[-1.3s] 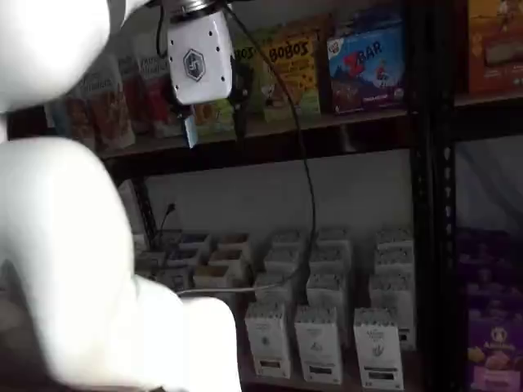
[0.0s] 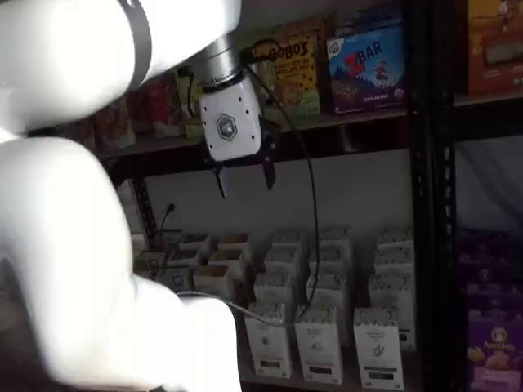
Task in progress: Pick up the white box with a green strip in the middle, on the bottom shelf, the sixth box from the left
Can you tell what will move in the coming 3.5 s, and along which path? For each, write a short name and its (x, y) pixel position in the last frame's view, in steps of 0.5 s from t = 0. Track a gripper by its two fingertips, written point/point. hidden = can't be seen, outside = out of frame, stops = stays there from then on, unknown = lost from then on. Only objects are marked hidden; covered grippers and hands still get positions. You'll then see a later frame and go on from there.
gripper: (228, 190)/(269, 183) (244, 233)/(283, 228) (268, 281)/(306, 276) (292, 298)/(328, 293) (312, 317)/(348, 314) (327, 337)/(363, 336) (326, 335)/(360, 335) (329, 324)/(361, 324)

